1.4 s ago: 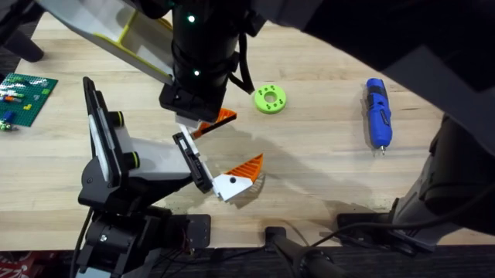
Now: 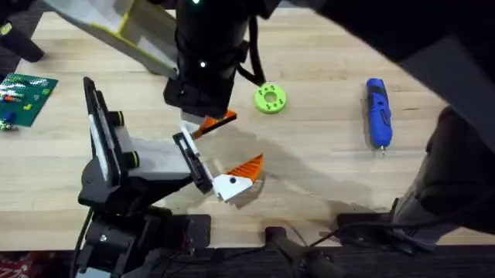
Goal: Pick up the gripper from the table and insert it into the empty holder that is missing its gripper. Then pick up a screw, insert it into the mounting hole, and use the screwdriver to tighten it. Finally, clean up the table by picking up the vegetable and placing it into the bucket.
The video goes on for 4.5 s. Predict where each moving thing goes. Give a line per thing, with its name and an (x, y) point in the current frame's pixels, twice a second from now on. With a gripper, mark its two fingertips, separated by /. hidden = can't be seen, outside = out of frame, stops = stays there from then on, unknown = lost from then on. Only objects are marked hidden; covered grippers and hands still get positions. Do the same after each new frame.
right gripper: (221, 42)/(210, 37) (220, 44)/(209, 39) (219, 46)/(208, 42) (218, 48)/(207, 44) (217, 49)/(207, 44) (216, 50)/(207, 45) stops

